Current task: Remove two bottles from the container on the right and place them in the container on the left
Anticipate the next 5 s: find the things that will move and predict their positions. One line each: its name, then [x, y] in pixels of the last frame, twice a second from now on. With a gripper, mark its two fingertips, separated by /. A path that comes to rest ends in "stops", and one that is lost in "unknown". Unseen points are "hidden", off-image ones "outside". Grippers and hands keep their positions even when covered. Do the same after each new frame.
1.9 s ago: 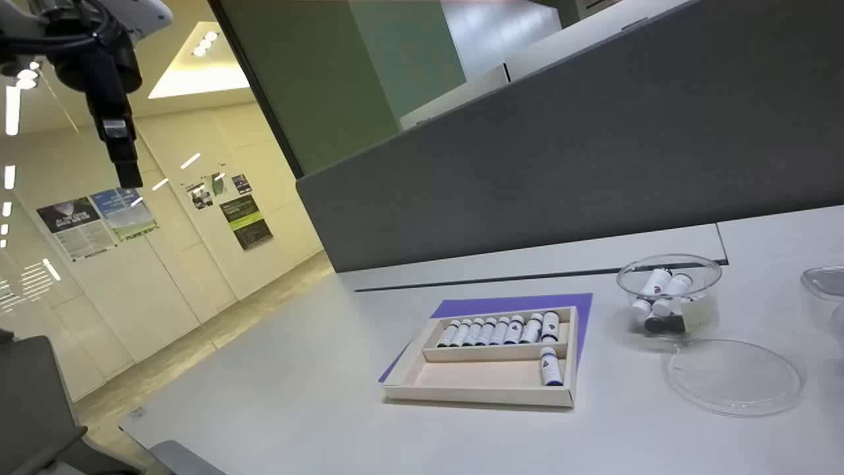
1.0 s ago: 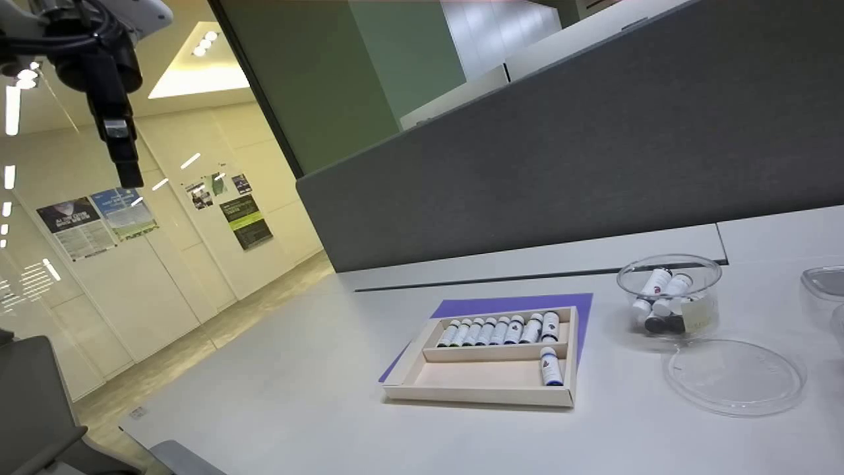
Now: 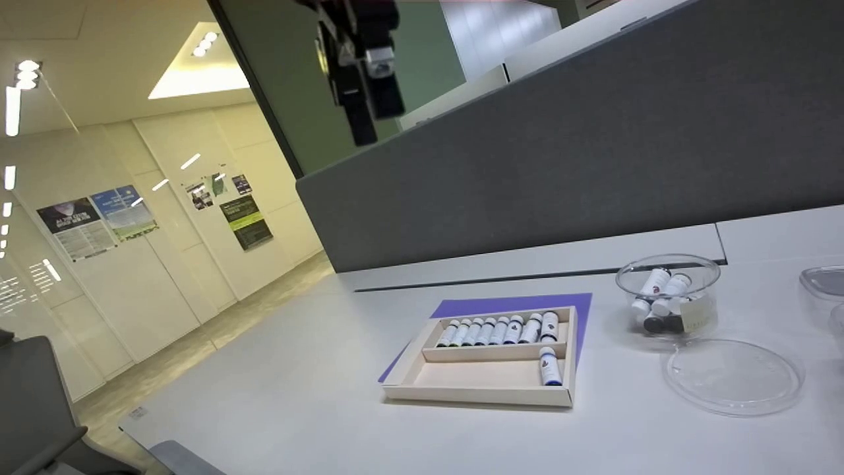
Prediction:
black two-finger gripper: [365, 142]/[390, 116] [419, 136]/[458, 112] [473, 130]/[526, 108] [592, 121]/[680, 101] [708, 116]/[801, 95] [753, 117]/[843, 95] [760, 166]/[843, 149] [799, 220]/[843, 209] outside outside outside

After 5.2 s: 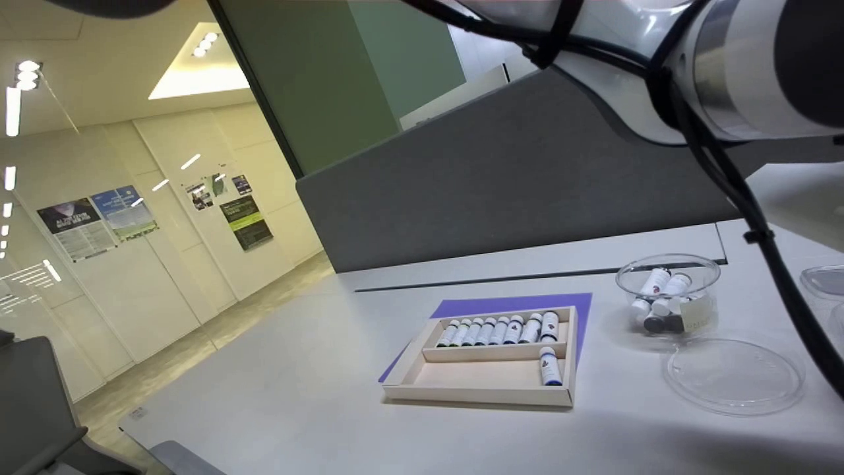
white bottle with dark cap: hidden hidden hidden hidden hidden hidden hidden [738, 242] [682, 249] [642, 260] [645, 268]
white bottle with yellow-green band: hidden hidden hidden hidden hidden hidden hidden [778, 239] [714, 248] [668, 259] [673, 263]
black two-finger gripper: outside outside outside outside outside outside outside [762, 228]/[814, 248] [699, 235]/[742, 254] [653, 244]/[690, 264] [642, 232]/[692, 252]

